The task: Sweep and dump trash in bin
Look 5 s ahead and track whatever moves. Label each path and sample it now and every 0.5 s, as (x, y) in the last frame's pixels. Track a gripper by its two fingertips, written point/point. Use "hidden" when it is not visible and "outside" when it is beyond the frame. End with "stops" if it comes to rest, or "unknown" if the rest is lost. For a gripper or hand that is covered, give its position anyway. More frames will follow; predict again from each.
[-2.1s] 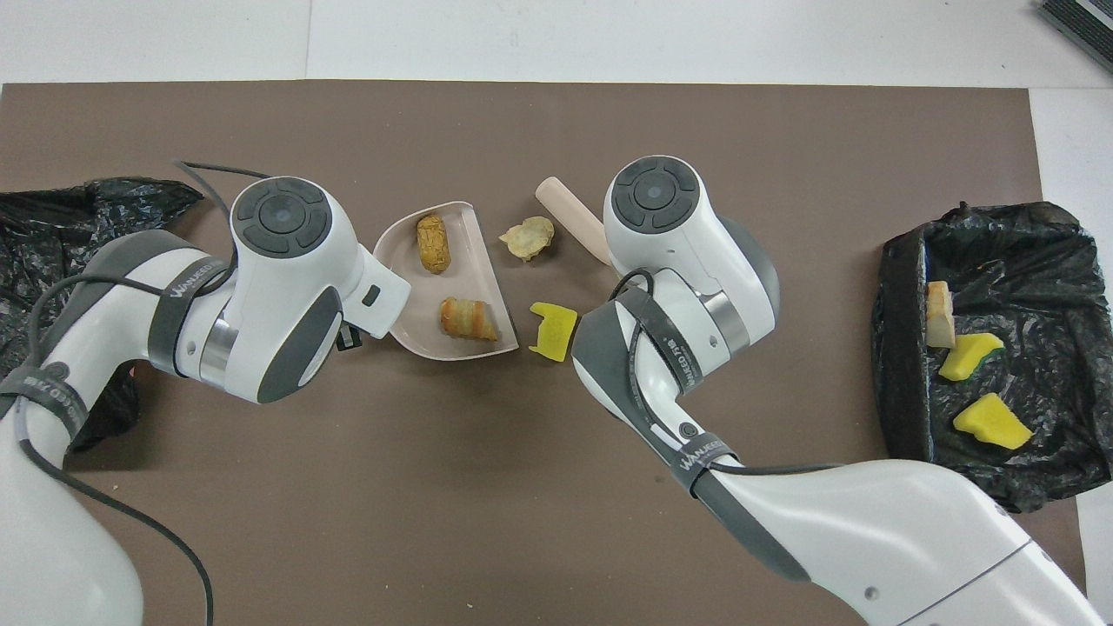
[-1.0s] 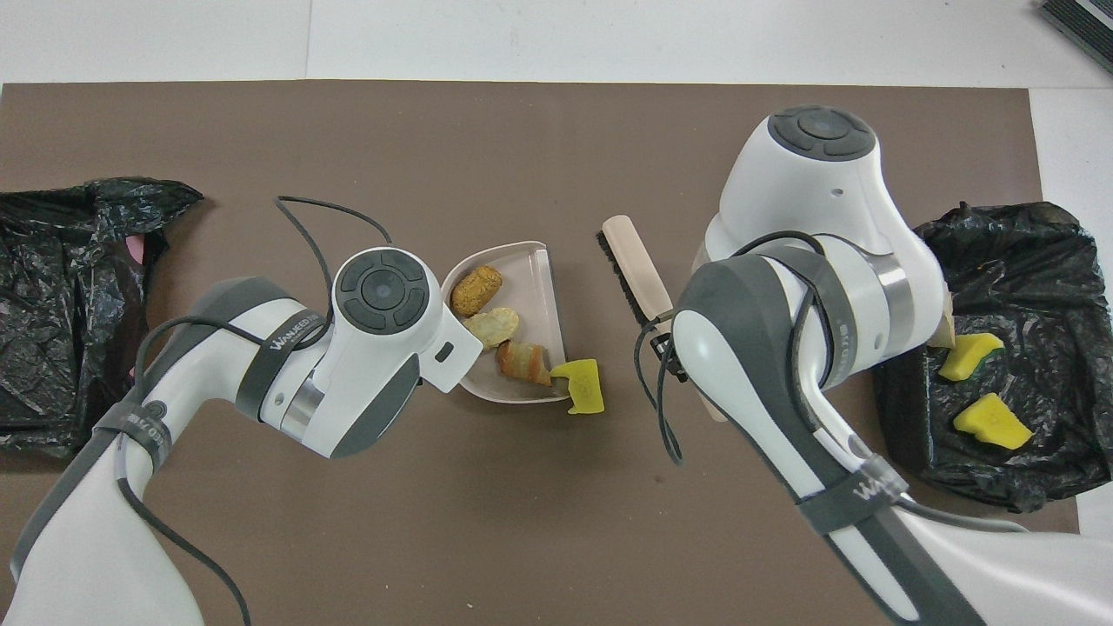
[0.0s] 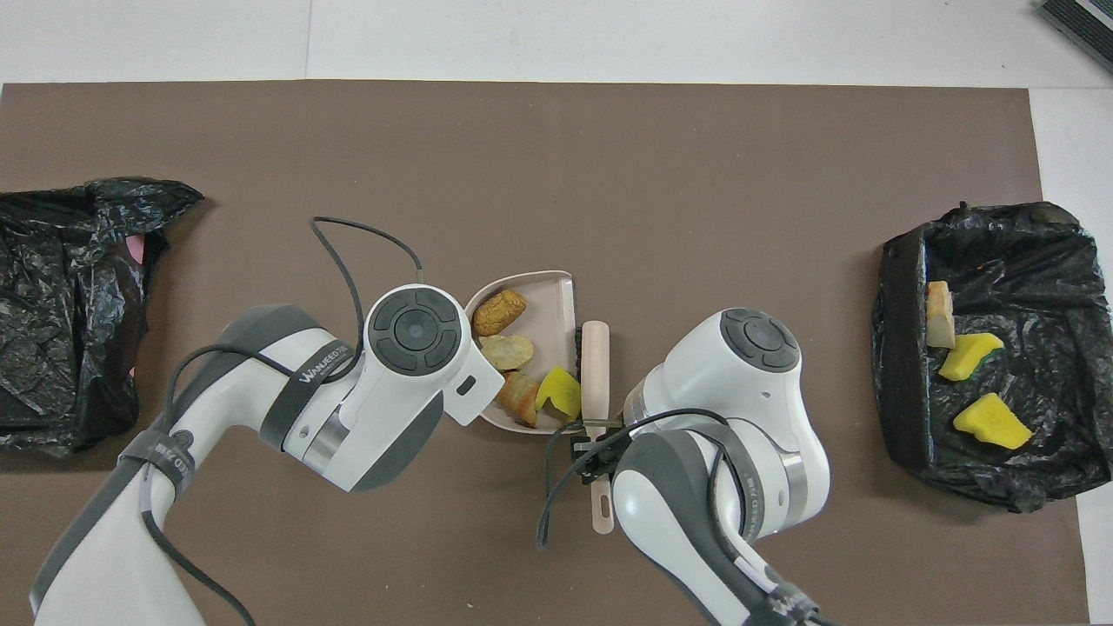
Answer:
beige dustpan: (504, 351) (506, 353) (475, 320) (413, 262) (308, 240) (180, 249) (49, 283) (3, 309) hidden hidden (87, 289)
beige hand brush: (598, 426) (622, 418) (620, 445) (591, 486) (583, 503) stops
brown nugget: (497, 311) (504, 311) (470, 279) (406, 220) (303, 193) (175, 203) (50, 230) hidden (40, 221) (40, 224) hidden
pale food piece: (504, 351) (501, 355) (466, 322) (401, 267) (294, 245) (164, 256) (37, 282) hidden hidden hidden hidden
striped croissant piece: (517, 398) (513, 400) (479, 366) (413, 314) (307, 299) (178, 309) (52, 337) hidden (21, 271) (43, 268) hidden
yellow sponge piece: (558, 391) (558, 385) (526, 350) (463, 295) (359, 275) (228, 285) (83, 318) (11, 336) (28, 336) stops
robot's left gripper: (428, 367)/(428, 345) (433, 374)/(431, 352) (399, 343)/(396, 322) (323, 282)/(321, 259) (200, 261)/(199, 236) (63, 271)/(63, 245) outside outside outside outside outside
robot's right gripper: (611, 475)/(593, 474) (641, 463)/(623, 464) (649, 501)/(628, 502) (609, 546)/(589, 546) (601, 553)/(582, 553) (610, 552)/(574, 553) (661, 446)/(592, 442) (765, 365)/(692, 366) (938, 297)/(854, 290) (1106, 326)/(1002, 320) (1109, 338)/(1004, 331)

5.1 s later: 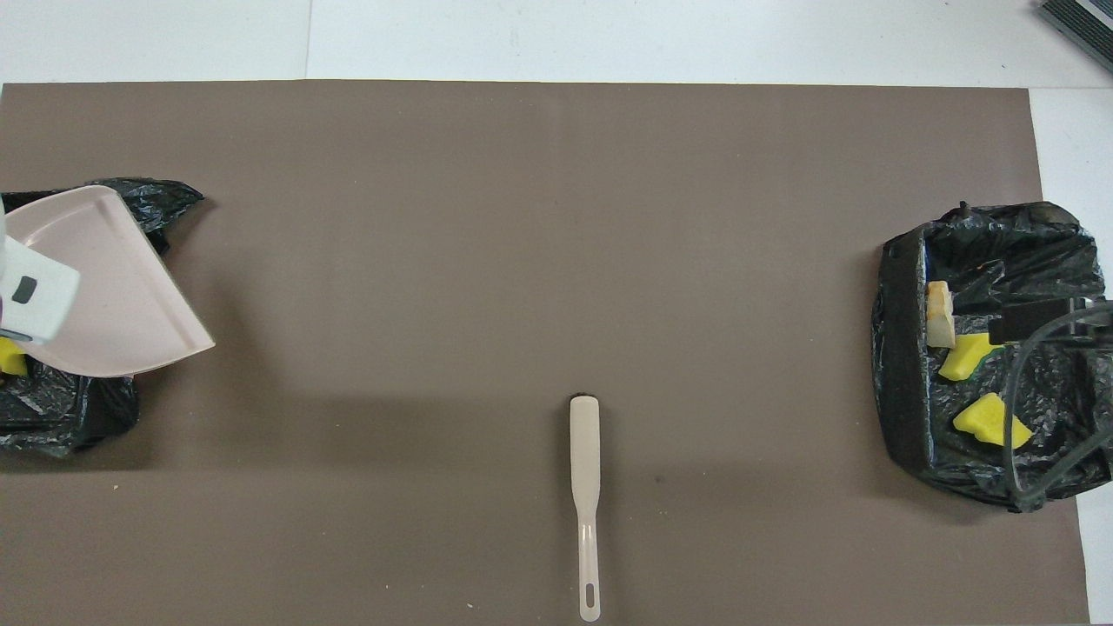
beige dustpan: (87, 289) (223, 272) (372, 281) (502, 282) (529, 268) (552, 254) stops
robot's left gripper: outside (157, 355)/(131, 341) (341, 375)/(314, 367) (481, 360)/(457, 356) (535, 316)/(514, 314) (568, 305)/(526, 304) (486, 223)/(413, 230) (330, 198)/(251, 202) (205, 254)/(117, 252) (144, 315)/(48, 311) (138, 322)/(40, 318)

